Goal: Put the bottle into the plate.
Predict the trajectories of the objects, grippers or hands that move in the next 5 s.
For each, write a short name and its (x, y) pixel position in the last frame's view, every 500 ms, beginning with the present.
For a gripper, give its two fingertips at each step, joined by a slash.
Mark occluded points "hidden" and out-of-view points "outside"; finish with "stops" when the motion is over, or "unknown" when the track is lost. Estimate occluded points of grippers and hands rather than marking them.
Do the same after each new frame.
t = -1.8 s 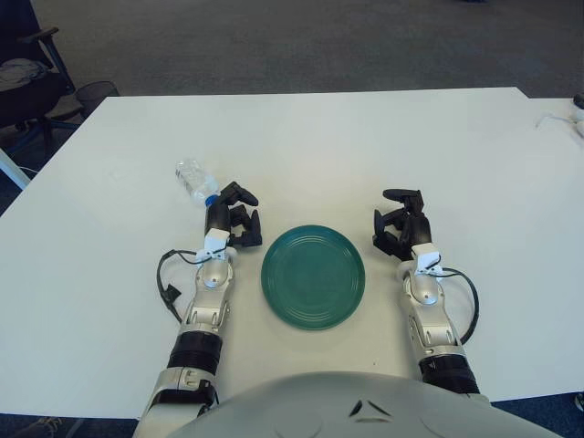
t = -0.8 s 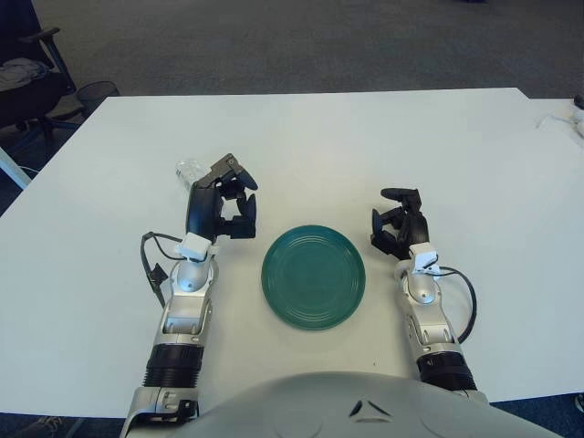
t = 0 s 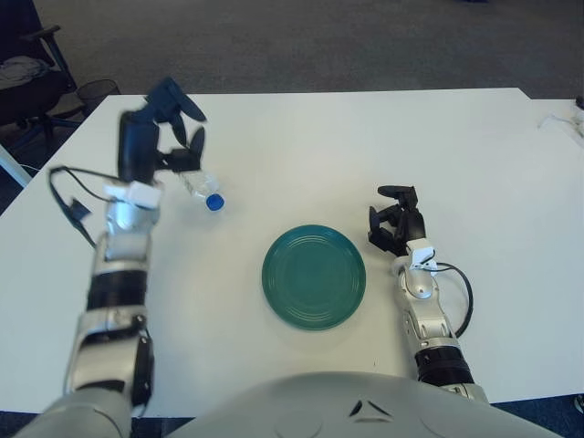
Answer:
left gripper: (202, 128)/(205, 120) (177, 105)/(181, 98) (174, 118)/(179, 111) (196, 157)/(208, 141) (199, 173)/(227, 141) (203, 180)/(234, 146) (193, 191)/(232, 156) (181, 199)/(231, 165) (176, 203)/(232, 174) (180, 203)/(235, 188) (186, 199)/(238, 184)
right gripper: (371, 206)/(378, 190) (370, 204)/(376, 189) (369, 202)/(374, 187) (365, 200)/(371, 185) stops

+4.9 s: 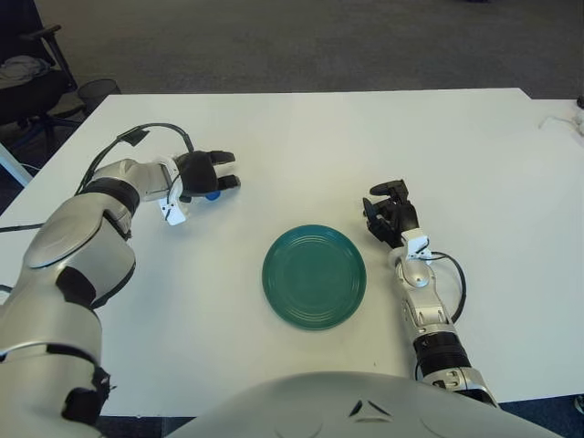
left gripper: (186, 200)/(239, 184) (186, 198)/(235, 183) (193, 198)/(235, 175) (201, 194)/(239, 169) (207, 191)/(243, 163) (198, 186)/(237, 158) (180, 179)/(218, 149) (151, 168)/(186, 136) (125, 164)/(162, 131) (138, 175)/(174, 144) (144, 179)/(181, 149)

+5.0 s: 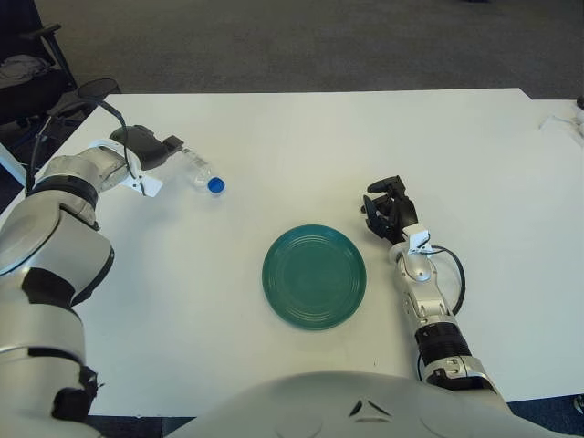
clear plastic bottle with blue cap: (199, 170) (198, 170) (197, 171) (196, 171) (199, 171) (207, 171) (202, 177) (188, 180) (179, 182) stops
left gripper: (144, 179)/(181, 149) (147, 178)/(185, 146) (149, 177)/(187, 144) (159, 178)/(196, 144) (177, 183)/(212, 149) (192, 188)/(224, 157) (195, 194)/(225, 164) (183, 199)/(212, 167) (176, 201)/(201, 170) (172, 203)/(193, 172) (182, 200)/(193, 170)

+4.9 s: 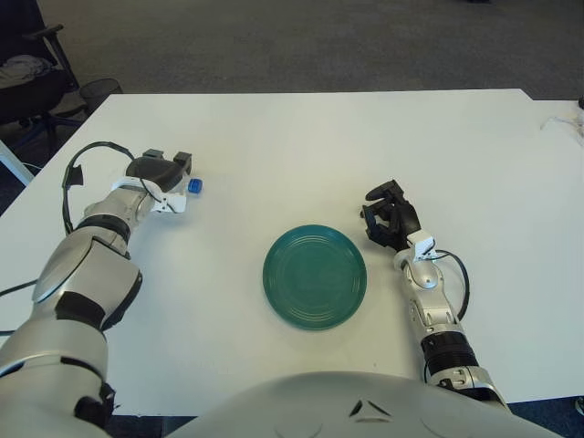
clear plastic bottle with blue cap: (171, 183) (191, 178) (206, 171) (224, 154) (241, 138) (261, 124) (277, 132) (294, 153) (304, 202) (303, 221) (305, 227)
left gripper: (175, 202)/(189, 172) (207, 192)/(208, 164) (223, 181)/(220, 154) (242, 163)/(237, 136) (261, 145)/(253, 118) (280, 133)/(272, 104) (294, 145)/(292, 113) (302, 174)/(316, 139) (308, 232)/(329, 191) (308, 253)/(326, 214) (311, 256)/(330, 223)

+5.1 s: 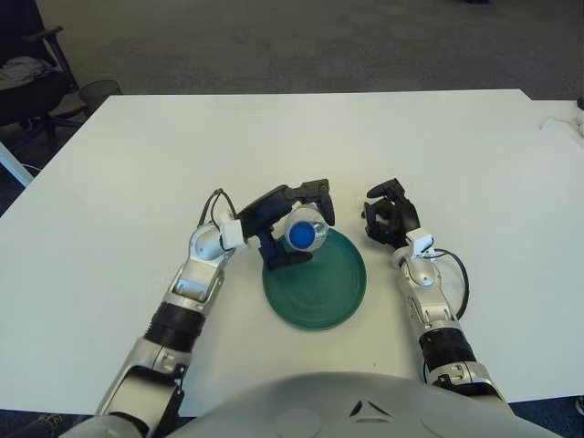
clear plastic bottle with blue cap: (306, 228) (307, 224) (307, 221) (305, 223) (304, 233) (303, 242) (302, 245) (304, 248) (305, 253) (308, 257) (311, 261)
left gripper: (312, 256)/(331, 224) (303, 250)/(332, 234) (296, 247)/(332, 241) (293, 249)/(329, 247) (289, 260)/(328, 263) (287, 268)/(327, 274) (285, 272)/(325, 278) (286, 274)/(326, 280) (289, 278)/(330, 282) (294, 291)/(342, 279) (299, 307)/(358, 275)

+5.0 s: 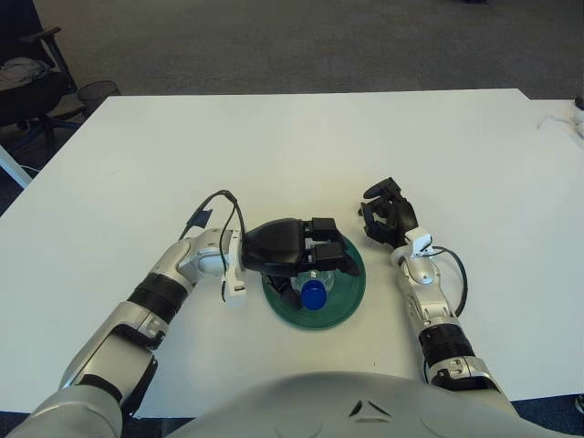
clear plastic bottle with blue cap: (311, 261) (313, 263) (320, 268) (326, 259) stops
left gripper: (299, 307)/(358, 275) (296, 307)/(364, 264) (290, 299)/(360, 253) (287, 289)/(360, 235) (274, 230)/(321, 165) (261, 171)/(282, 94) (236, 152)/(241, 105) (208, 143)/(200, 136) (214, 181)/(212, 174) (230, 187)/(229, 181) (254, 192)/(255, 184)

